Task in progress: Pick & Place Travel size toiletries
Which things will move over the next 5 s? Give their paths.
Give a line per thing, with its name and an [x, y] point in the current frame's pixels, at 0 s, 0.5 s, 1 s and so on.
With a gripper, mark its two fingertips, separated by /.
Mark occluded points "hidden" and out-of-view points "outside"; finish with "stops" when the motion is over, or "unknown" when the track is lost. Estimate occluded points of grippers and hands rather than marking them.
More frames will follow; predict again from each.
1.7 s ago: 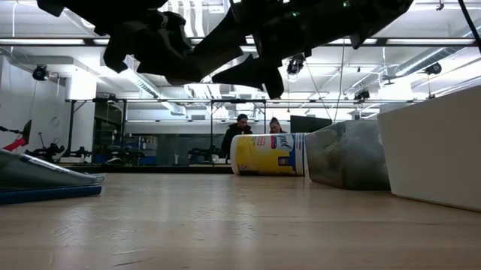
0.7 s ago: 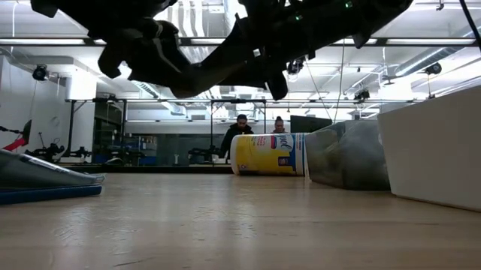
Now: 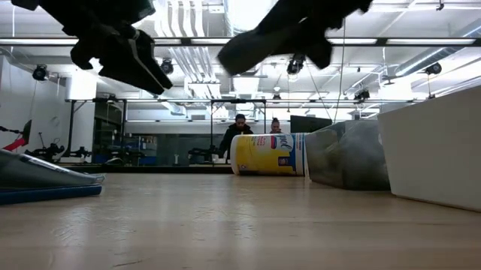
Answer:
dark gray toiletry bottle: [254, 43] [331, 35] [407, 26] hidden hidden hidden hidden hidden hidden hidden hidden
robot's left gripper: [169, 82]/[161, 88] [162, 94]/[156, 99] [162, 95]/[156, 99] [162, 95]/[155, 98] [165, 92]/[160, 93] [165, 92]/[160, 94] [165, 92]/[160, 94] [164, 92]/[160, 93] [163, 94]/[159, 93] [131, 112]/[114, 98] [68, 138]/[39, 121]
robot's right gripper: [257, 36]/[261, 54] outside/[357, 1] outside/[420, 16] outside/[466, 75] outside/[474, 90] outside/[473, 104] outside/[478, 117] outside/[471, 119] outside/[374, 14] outside/[361, 23] [369, 27]/[347, 46]

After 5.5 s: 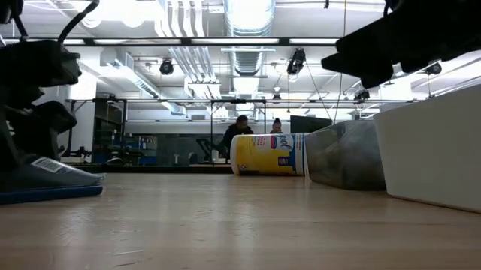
gray toiletry bottle with barcode: [45, 174] [65, 172] [81, 170] [94, 160] [106, 138] [119, 115] [134, 90] [157, 56] [177, 30] [188, 45] [210, 59]
robot's left gripper: [52, 167]/[12, 161] [72, 169]/[44, 176] [78, 164]/[56, 172] [86, 157]/[66, 163] [106, 131]/[84, 133] [122, 102]/[102, 98] [132, 99]/[119, 97] [162, 57]/[157, 55] [169, 33]/[168, 29] [177, 53]/[173, 52] [201, 64]/[198, 63]
robot's right gripper: [335, 51]/[321, 66] [329, 50]/[317, 73] [331, 46]/[316, 74] [331, 45]/[315, 75] [331, 45]/[315, 75] [331, 45]/[315, 75] [320, 25]/[311, 54] outside/[349, 4] [387, 11]/[349, 25] [358, 24]/[325, 51] [295, 2]/[275, 36]

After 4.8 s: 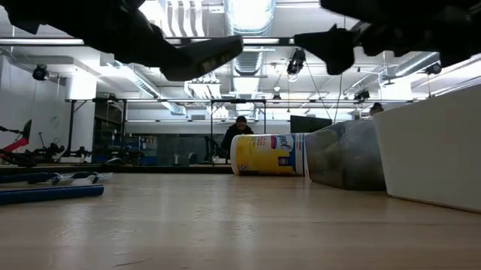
gray toiletry bottle with barcode: [201, 59] [222, 59] [233, 36] [237, 44] [238, 44] [237, 42] [236, 40] [234, 34] [234, 35] [250, 42] [265, 50]
robot's left gripper: [193, 62]/[190, 61] [212, 65]/[209, 64] [221, 51]/[217, 39] [224, 58]/[222, 45] [224, 60]/[222, 45] [224, 64]/[223, 48] [225, 62]/[223, 43] [227, 55]/[224, 32] [227, 56]/[224, 32] [227, 57]/[222, 35] [229, 57]/[224, 30]
robot's right gripper: [320, 5]/[295, 41] [260, 34]/[246, 44] [237, 43]/[233, 47] [237, 47]/[233, 52] [240, 57]/[235, 58] [236, 51]/[233, 52] [240, 41]/[233, 45] [238, 19]/[228, 31] [238, 28]/[231, 36] [240, 32]/[232, 43] [255, 50]/[244, 61]

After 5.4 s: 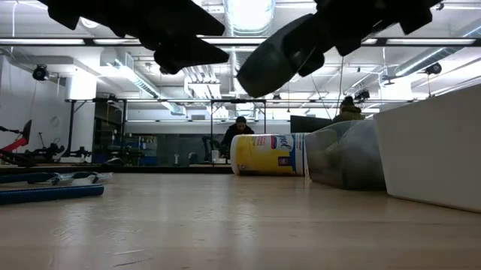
gray toiletry bottle with barcode: [278, 56] [331, 36] [380, 34] [417, 43] [453, 54] [463, 69] [468, 75] hidden hidden hidden hidden
robot's left gripper: [225, 58]/[222, 33] [218, 73]/[213, 52] [215, 77]/[211, 56] [212, 83]/[208, 63] [207, 93]/[202, 74] [207, 93]/[203, 74] [208, 91]/[204, 71] [208, 90]/[204, 70] [208, 90]/[204, 70] [205, 88]/[200, 66] [168, 124]/[162, 103]
robot's right gripper: [285, 44]/[272, 57] [338, 23]/[323, 42] [386, 16]/[366, 40] [427, 23]/[402, 49] [464, 32]/[436, 59] [473, 64]/[450, 84] [475, 74]/[451, 93] [475, 85]/[443, 108] outside/[447, 110] outside/[435, 102] outside/[363, 39]

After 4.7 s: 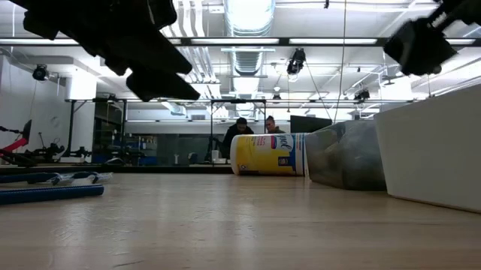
blue disposable razor: [49, 194] [49, 194] [49, 194] [49, 194] [49, 194] [48, 193] [54, 182] [108, 133] [181, 63] [207, 34] [212, 26]
robot's left gripper: [197, 95]/[191, 71] [139, 147]/[131, 130] [101, 171]/[92, 163] [89, 180]/[68, 172] [87, 207]/[63, 213] [88, 207]/[69, 215] [93, 203]/[91, 205] [157, 129]/[156, 130] [216, 35]/[216, 34] [233, 0]/outside outside
robot's right gripper: [479, 25]/[411, 78] [394, 3]/[354, 38] outside/[352, 28] outside/[353, 28] outside/[351, 29] outside/[352, 28] [376, 20]/[350, 40] [334, 66]/[324, 75] [306, 51]/[301, 64] [245, 58]/[248, 73] [216, 38]/[222, 55]

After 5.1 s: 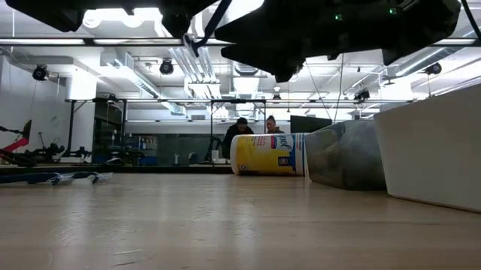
blue disposable razor: [213, 24] [226, 27] [231, 33] [232, 38] [244, 32] [276, 17] [316, 6] [390, 17] hidden hidden hidden
robot's left gripper: outside outside outside [253, 14]/[256, 7] [241, 16]/[243, 5] [223, 40]/[224, 31] [203, 47]/[201, 39] [182, 58]/[178, 47] stops
robot's right gripper: [216, 37]/[221, 53] [216, 40]/[220, 53] [218, 48]/[218, 50] [219, 55]/[219, 56] [226, 54]/[226, 55] [264, 18]/[264, 21] [318, 1]/[317, 4] [387, 13]/[385, 16] outside outside outside

